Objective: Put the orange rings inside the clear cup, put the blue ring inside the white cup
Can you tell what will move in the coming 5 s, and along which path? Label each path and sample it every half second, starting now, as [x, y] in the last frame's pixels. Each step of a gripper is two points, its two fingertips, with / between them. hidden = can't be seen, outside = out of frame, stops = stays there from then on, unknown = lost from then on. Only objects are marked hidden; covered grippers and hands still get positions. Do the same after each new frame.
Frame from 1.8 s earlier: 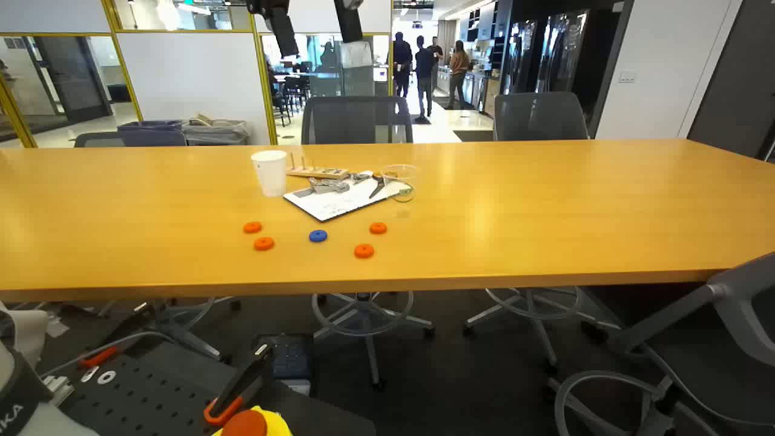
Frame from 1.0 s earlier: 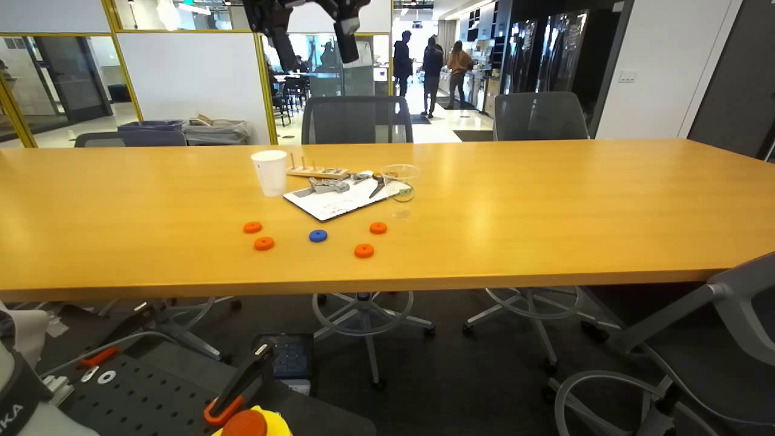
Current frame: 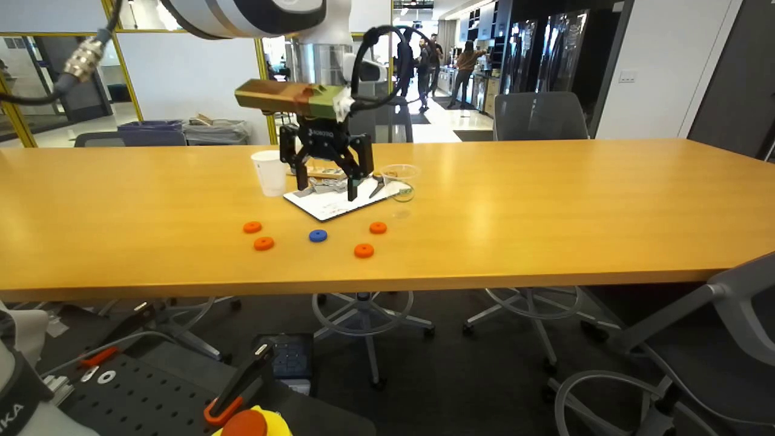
orange ring: [363, 251] [363, 251] [363, 251] [363, 251] [365, 248] [367, 246] [370, 235] [382, 176] [383, 149] [391, 159] [400, 171]
gripper: [352, 199]/[306, 190] [373, 223]/[331, 214] [386, 241]/[345, 232] [385, 249]/[343, 239] [383, 252]/[342, 243] [373, 256]/[352, 251] [380, 241]/[362, 238] [394, 175]/[375, 174] [392, 151]/[374, 151] [401, 165]/[384, 164] [409, 171]/[391, 169]

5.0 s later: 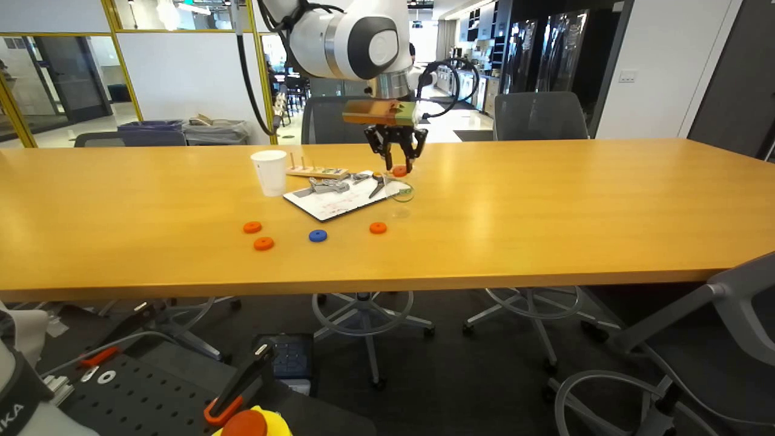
orange ring: [400, 171] [400, 208] stops
orange ring: [378, 228] [378, 228] [378, 228] [378, 228] [378, 228] [378, 228] [378, 228] [378, 228] [378, 229] [380, 222] [384, 198]
gripper: [409, 171]/[391, 169] [416, 158]/[381, 155] [395, 168]/[356, 164] [381, 210]/[343, 204] [389, 230]/[354, 223] [393, 227]/[359, 219] [394, 228]/[361, 219] [391, 232]/[363, 224] [384, 235]/[369, 230] [389, 233]/[374, 229] [394, 181]/[377, 180]

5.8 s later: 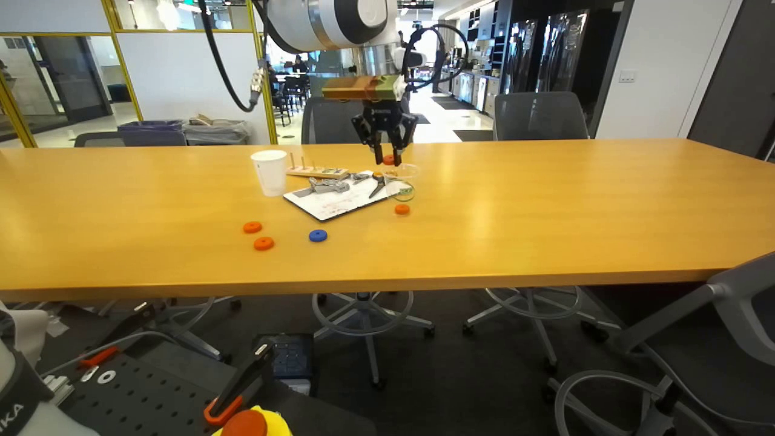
orange ring: [390, 160] [398, 169] [403, 208] stops
gripper: [398, 165]/[381, 164] [404, 171]/[389, 170] [415, 168]/[384, 165] [404, 167]/[368, 163] [352, 201]/[317, 194] [336, 223]/[305, 213] [329, 236]/[299, 225] [324, 243]/[294, 232] [328, 242]/[298, 231] [333, 242]/[305, 232] [331, 238]/[317, 233]

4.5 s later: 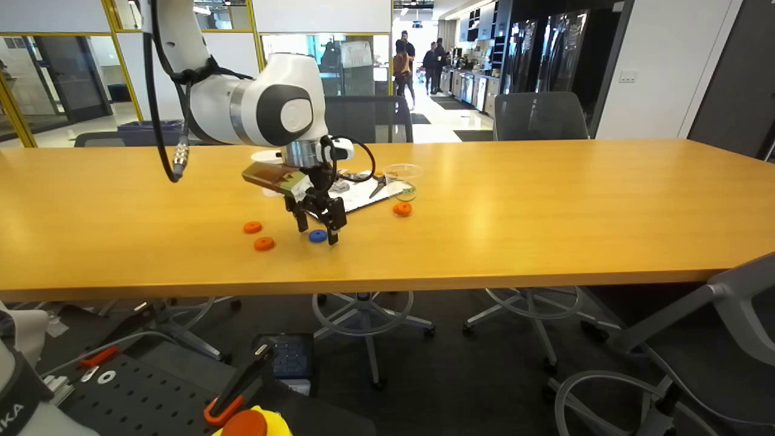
blue ring: [317, 235] [320, 236] [325, 216] [297, 171] [265, 149] [253, 142] [257, 143] [259, 144] hidden hidden hidden
gripper: [333, 242]/[304, 231] [330, 239]/[317, 234] [340, 229]/[326, 226] [308, 169]/[293, 165] [272, 149]/[256, 145] [262, 144]/[247, 140] [266, 146]/[251, 142] [271, 148]/[257, 144] [290, 149]/[264, 144] [296, 149]/[264, 146] [281, 162]/[242, 162]

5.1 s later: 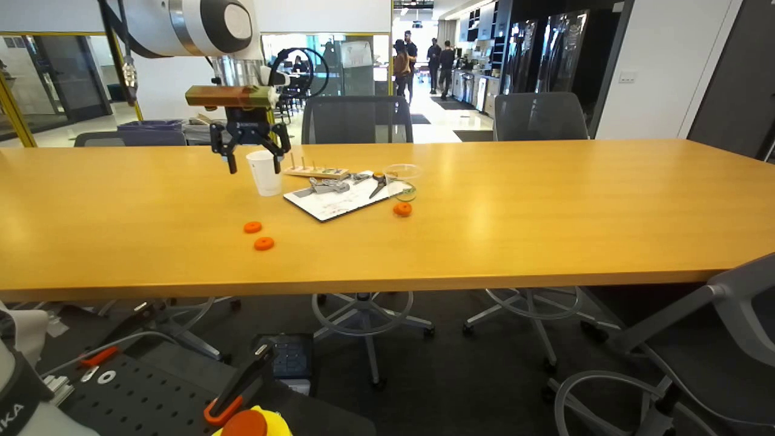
orange ring: [252, 226] [252, 226] [252, 226] [252, 226] [252, 226] [255, 226] [264, 224] [317, 176] [360, 159] [393, 153] [397, 178]
gripper: [277, 172]/[237, 173] [277, 206]/[235, 207] [278, 221]/[238, 224] [275, 223]/[235, 229] [273, 225]/[233, 230] [265, 227]/[241, 230] [274, 223]/[256, 225] [327, 177]/[310, 178] [379, 148]/[362, 149] [402, 155]/[386, 155] [411, 167]/[395, 167]

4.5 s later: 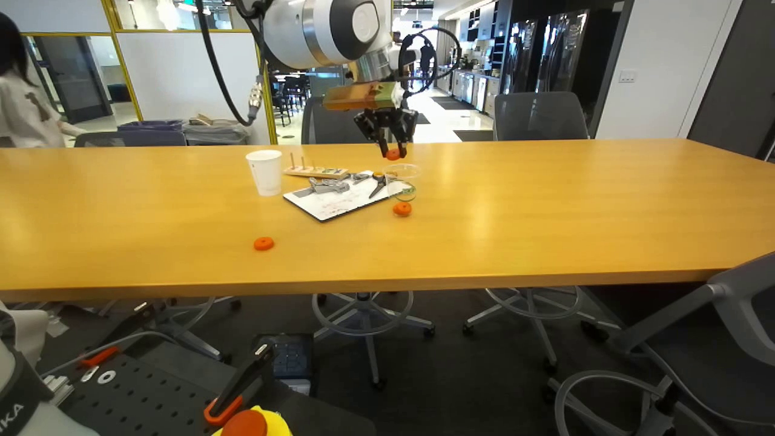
orange ring: [394, 154] [397, 180] [401, 202] stops
orange ring: [264, 243] [264, 243] [264, 243] [264, 243] [264, 243] [264, 243] [264, 243] [264, 243] [269, 237] [282, 223] [295, 208]
gripper: [403, 156]/[387, 156] [411, 168]/[396, 167] [421, 168]/[394, 167] [400, 162]/[365, 161] [334, 189]/[295, 186] [290, 222]/[249, 219] [275, 238]/[234, 234] [277, 245]/[237, 241] [280, 245]/[241, 241] [273, 247]/[252, 245] [287, 234]/[270, 232]

